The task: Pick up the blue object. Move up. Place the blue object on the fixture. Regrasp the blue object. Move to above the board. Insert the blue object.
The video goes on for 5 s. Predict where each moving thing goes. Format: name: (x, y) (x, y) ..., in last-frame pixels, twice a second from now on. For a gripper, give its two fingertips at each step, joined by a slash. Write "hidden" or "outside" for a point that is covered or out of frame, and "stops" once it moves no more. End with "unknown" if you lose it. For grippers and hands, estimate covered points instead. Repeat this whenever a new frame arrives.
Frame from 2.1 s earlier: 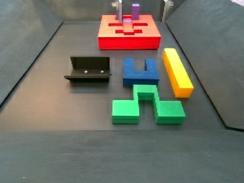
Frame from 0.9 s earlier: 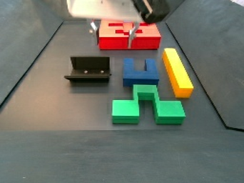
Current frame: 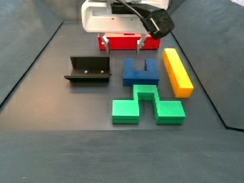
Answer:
gripper: (108, 52)/(135, 54) (109, 55)/(136, 57) (115, 57)/(141, 58) (115, 61)/(140, 62) (114, 61)/(139, 61) (115, 62)/(139, 62) (120, 64)/(144, 64) (121, 63)/(145, 63) (120, 62)/(144, 63) (126, 62)/(137, 62) (124, 61)/(135, 61)

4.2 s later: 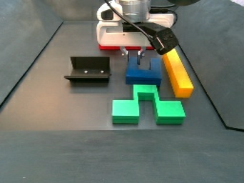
blue U-shaped block: (144, 72) (144, 72) (143, 72) (143, 71) (139, 63) (134, 53) (123, 45) (114, 39) (105, 40) (96, 42) (89, 46)
gripper: (126, 62)/(137, 63) (125, 62)/(136, 62) (124, 62)/(135, 62) (125, 61)/(136, 62) (125, 47)/(137, 48) (118, 41)/(130, 43) (106, 29)/(118, 32) (95, 23)/(108, 25) (83, 22)/(96, 23) (72, 22)/(86, 23) (69, 30)/(82, 31)

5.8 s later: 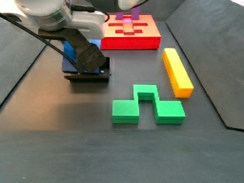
blue U-shaped block: (82, 57) (84, 58) (86, 59) stops
gripper: (63, 42)/(76, 43) (66, 44)/(79, 46) (68, 46)/(81, 47) (57, 40)/(86, 42) (56, 30)/(86, 31) (59, 28)/(86, 26) (62, 25)/(89, 21) (67, 21)/(93, 18) (69, 18)/(95, 17) (67, 26)/(92, 24) (71, 29)/(96, 28)

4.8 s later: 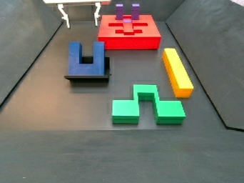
gripper: (69, 27)/(95, 26) (70, 31)/(95, 30) (65, 31)/(90, 29) (67, 35)/(93, 30) (63, 35)/(89, 31) (58, 38)/(85, 36) (59, 46)/(86, 44) (59, 52)/(86, 49) (60, 53)/(87, 52) (68, 53)/(80, 52) (68, 51)/(80, 51)

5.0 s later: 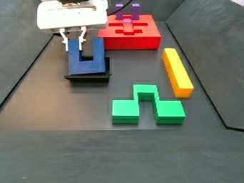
blue U-shaped block: (87, 57) (85, 56) (79, 37) hidden hidden hidden hidden hidden hidden hidden hidden
gripper: (68, 51)/(80, 51) (67, 50)/(79, 49) (58, 30)/(72, 30) outside outside outside outside outside outside outside outside

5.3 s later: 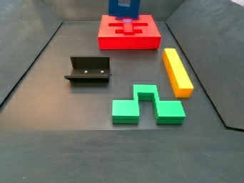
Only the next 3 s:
blue U-shaped block: (124, 3) (126, 6) (127, 10) (128, 13) (129, 15) (130, 18) (131, 19)
gripper: outside outside outside/(121, 0) (111, 4)/(122, 5) (113, 7)/(123, 8) (114, 10)/(124, 11) (114, 12)/(124, 13)

